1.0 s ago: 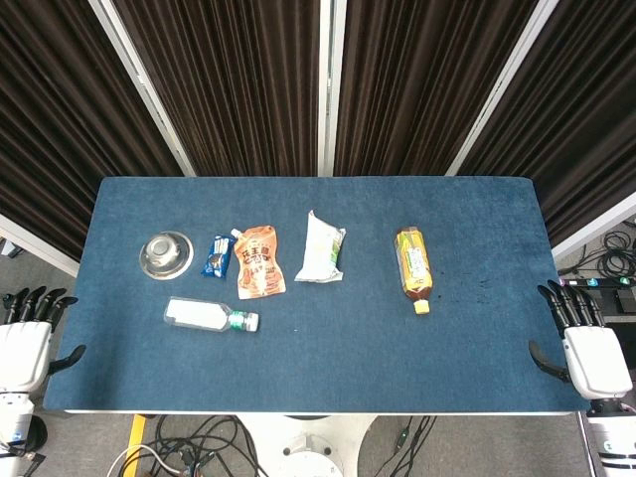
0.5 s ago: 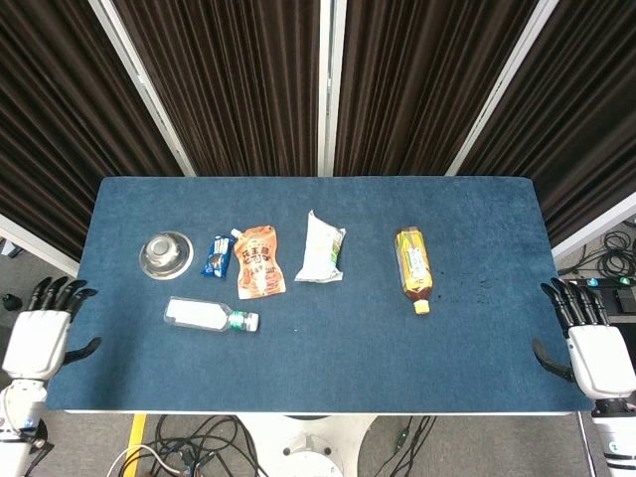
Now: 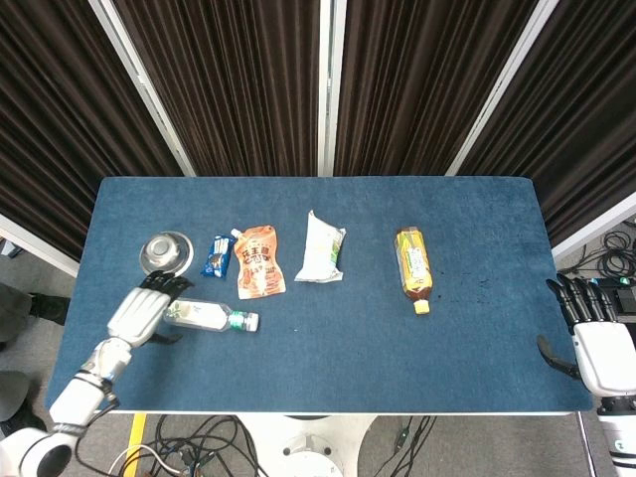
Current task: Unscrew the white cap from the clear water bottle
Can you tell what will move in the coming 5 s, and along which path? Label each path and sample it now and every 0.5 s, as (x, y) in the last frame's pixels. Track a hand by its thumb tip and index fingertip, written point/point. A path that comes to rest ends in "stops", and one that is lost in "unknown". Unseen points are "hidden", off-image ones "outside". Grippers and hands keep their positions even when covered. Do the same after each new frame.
clear water bottle: (207, 315) (207, 315) (219, 313) (253, 314) (301, 321) (307, 323) stops
white bottle cap: (252, 322) (252, 322) (265, 312) (300, 304) (349, 313) (357, 317) stops
left robot hand: (181, 336)/(193, 284) (189, 335)/(205, 285) (209, 328)/(209, 295) (246, 329)/(242, 297) (293, 338)/(292, 302) (299, 340)/(299, 305) stops
right robot hand: (540, 337)/(547, 280) (543, 336)/(550, 279) (522, 334)/(524, 276) (466, 334)/(457, 279) (393, 340)/(370, 292) (376, 347)/(351, 300) (380, 354)/(354, 306) (375, 363)/(346, 315) (376, 352)/(350, 302) (381, 355)/(355, 305) (379, 360)/(351, 310)

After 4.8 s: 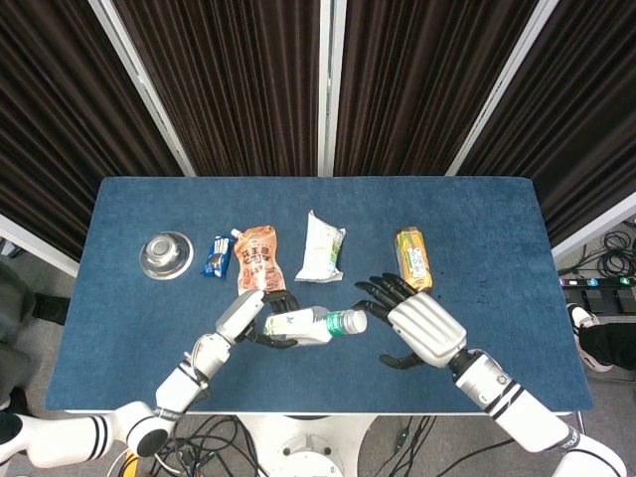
clear water bottle: (305, 325) (305, 324) (306, 323) (307, 322) (307, 322) (305, 322) (278, 315) (258, 315) (244, 319) stops
white bottle cap: (356, 321) (357, 319) (356, 316) (356, 314) (356, 315) (357, 313) (383, 299) (392, 307) (389, 321) (376, 330) (370, 334)
left robot hand: (297, 342)/(298, 307) (296, 341)/(297, 306) (297, 340)/(298, 305) (298, 340)/(298, 304) (298, 340)/(298, 305) (296, 340)/(296, 304) (270, 331)/(270, 297) (247, 331)/(251, 293) (226, 334)/(237, 286) (178, 319)/(178, 267) (122, 313)/(114, 262)
right robot hand: (380, 358)/(353, 308) (378, 363)/(349, 314) (369, 346)/(348, 306) (363, 332)/(347, 300) (363, 327)/(350, 300) (362, 325)/(351, 299) (388, 311)/(379, 287) (397, 318)/(388, 295) (394, 331)/(385, 309) (388, 338)/(371, 310) (430, 310)/(414, 265)

